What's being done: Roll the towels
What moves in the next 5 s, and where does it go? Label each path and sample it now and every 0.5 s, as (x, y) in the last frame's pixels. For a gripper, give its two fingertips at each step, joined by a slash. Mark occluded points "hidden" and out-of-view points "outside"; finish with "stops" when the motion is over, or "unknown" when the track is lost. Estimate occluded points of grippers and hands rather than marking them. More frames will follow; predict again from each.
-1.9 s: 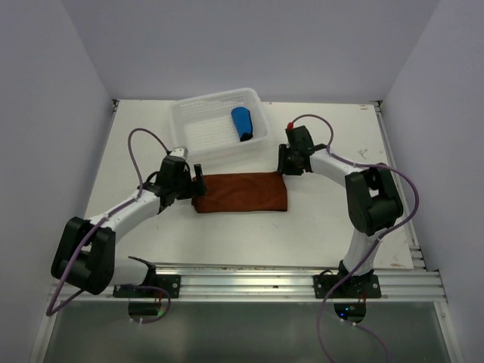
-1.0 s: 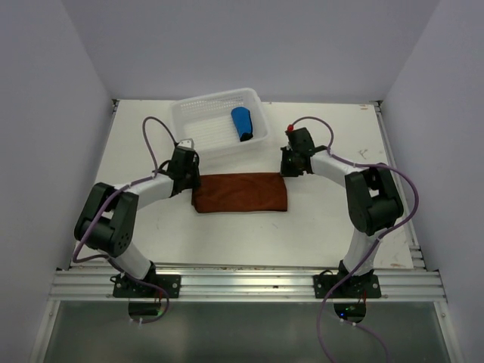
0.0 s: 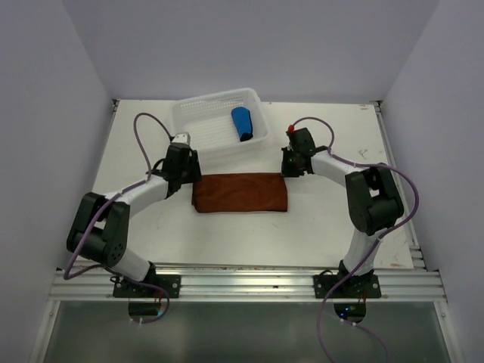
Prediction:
brown towel: (240, 192) (240, 192) (239, 192) (238, 192) (238, 192) (238, 192) (240, 193) (243, 194) (246, 196) (249, 199) (249, 199)
robot's left gripper: (188, 174)/(200, 173) (197, 182)/(205, 181) (203, 185)/(203, 185) (197, 185)/(197, 185) (196, 185)/(200, 185) (190, 181)/(204, 180) (181, 166)/(201, 164) (172, 170)/(196, 169) (174, 172)/(197, 171) (175, 173)/(199, 172) (180, 175)/(203, 175)
robot's right gripper: (282, 175)/(282, 175) (282, 176)/(282, 176) (282, 177)/(282, 177) (283, 177)/(283, 177) (276, 177)/(281, 177) (280, 171)/(294, 172) (278, 199)/(289, 199) (282, 207)/(282, 207) (292, 214)/(292, 214) (288, 202)/(303, 203) (291, 196)/(296, 197)

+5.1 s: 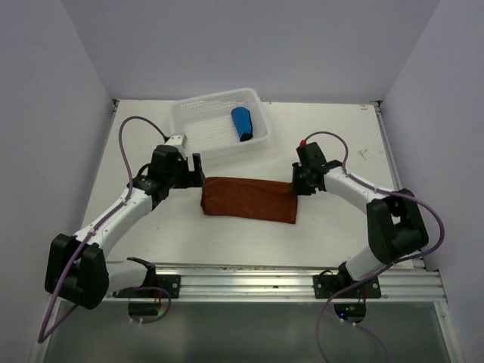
robot's left gripper: (181, 177)/(204, 177) (187, 182)/(209, 182) (186, 182)/(209, 183) (213, 165)/(234, 167) (261, 154)/(280, 159) (282, 166)/(299, 171) (291, 183)/(305, 187) (292, 185)/(299, 186) (292, 184)/(295, 184) (289, 168)/(290, 167) (288, 163)/(291, 163)
robot's right gripper: (291, 192)/(295, 193) (294, 188)/(295, 188) (290, 177)/(303, 179) (296, 203)/(308, 206) (293, 213)/(301, 216) (294, 213)/(294, 213) (294, 214)/(294, 214) (294, 214)/(294, 214) (297, 215)/(297, 215) (299, 209)/(299, 209) (302, 214)/(302, 214)

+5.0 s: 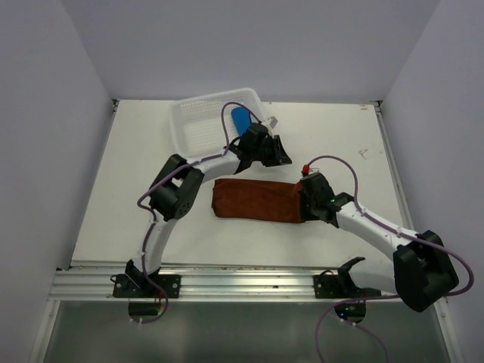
robot's left gripper: (288, 163)/(291, 163) (297, 182)/(305, 182) (298, 179)/(308, 180) (296, 190)/(306, 192) (298, 189)/(301, 189) (296, 180)/(296, 180) (293, 174)/(293, 174) (287, 177)/(287, 177) (283, 177)/(283, 177) stops
robot's right gripper: (302, 214)/(302, 214) (300, 219)/(300, 219) (300, 218)/(300, 218) (300, 218)/(300, 218) (302, 218)/(302, 218) (301, 209)/(301, 209) (295, 206)/(295, 206) (291, 208)/(291, 208) (283, 209)/(283, 209) (276, 212)/(285, 210) (287, 199)/(297, 200)

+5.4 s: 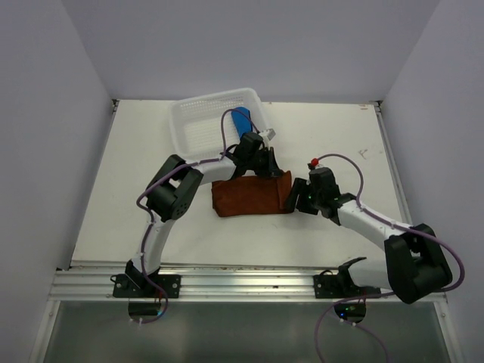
robot's left gripper: (281, 175)/(281, 175) (281, 175)/(281, 175) (278, 168)/(285, 168) (283, 162)/(291, 162) (286, 175)/(295, 174) (284, 177)/(292, 176) (284, 176)/(292, 176) (286, 177)/(288, 177) (283, 178)/(283, 178) (279, 176)/(279, 176) (274, 177)/(274, 177)
robot's right gripper: (284, 204)/(297, 207) (286, 206)/(290, 207) (289, 206)/(289, 206) (290, 206)/(290, 206) (290, 206)/(290, 206) (290, 205)/(290, 205) (289, 205)/(290, 205) (291, 201)/(291, 201) (291, 206)/(291, 206) (287, 208)/(287, 208) (281, 208)/(281, 208)

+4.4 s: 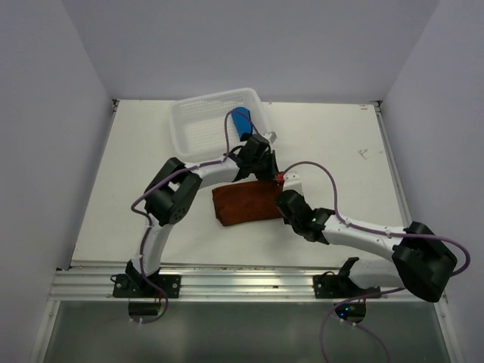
brown towel: (250, 200) (248, 200) (247, 200) (246, 201) (244, 202) (240, 203) (237, 204) stops
robot's left gripper: (280, 178)/(280, 178) (274, 176)/(274, 176) (274, 177)/(274, 177) (270, 178)/(270, 178) (268, 179)/(268, 179) (264, 178)/(264, 178) (261, 179)/(261, 179) (260, 179)/(260, 179) (260, 179)/(260, 179) (257, 182)/(257, 182) (257, 182)/(257, 182)
robot's right gripper: (289, 208)/(289, 208) (280, 207)/(280, 207) (281, 209)/(281, 209) (280, 210)/(280, 210) (275, 213)/(279, 209) (266, 215)/(277, 209) (269, 204)/(283, 201) (266, 208)/(277, 207) (273, 210)/(274, 210) (264, 212)/(281, 207) (260, 210)/(276, 205)

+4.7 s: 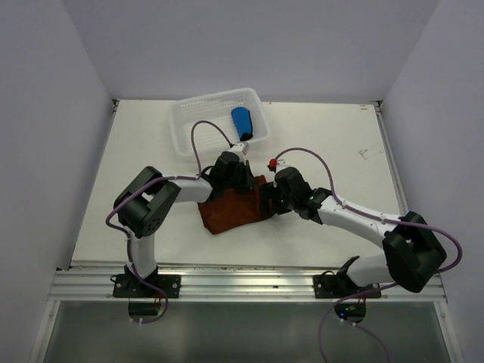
brown towel: (234, 206) (235, 207) (234, 208) (229, 211) (226, 213) (225, 215) stops
robot's left gripper: (257, 182)/(257, 182) (257, 182)/(257, 182) (256, 182)/(256, 182) (254, 183)/(254, 183) (249, 188)/(249, 188) (237, 177)/(243, 176) (252, 181)/(256, 181) (251, 194)/(254, 194) (250, 196)/(251, 196) (248, 196)/(249, 196) (245, 197)/(246, 197)
robot's right gripper: (260, 209)/(278, 204) (268, 207)/(271, 206) (273, 207)/(274, 207) (267, 211)/(269, 210) (260, 214)/(261, 213) (258, 212)/(258, 211) (258, 213)/(258, 211) (259, 214)/(260, 212) (257, 220)/(264, 211) (257, 209)/(268, 203) (252, 209)/(263, 208)

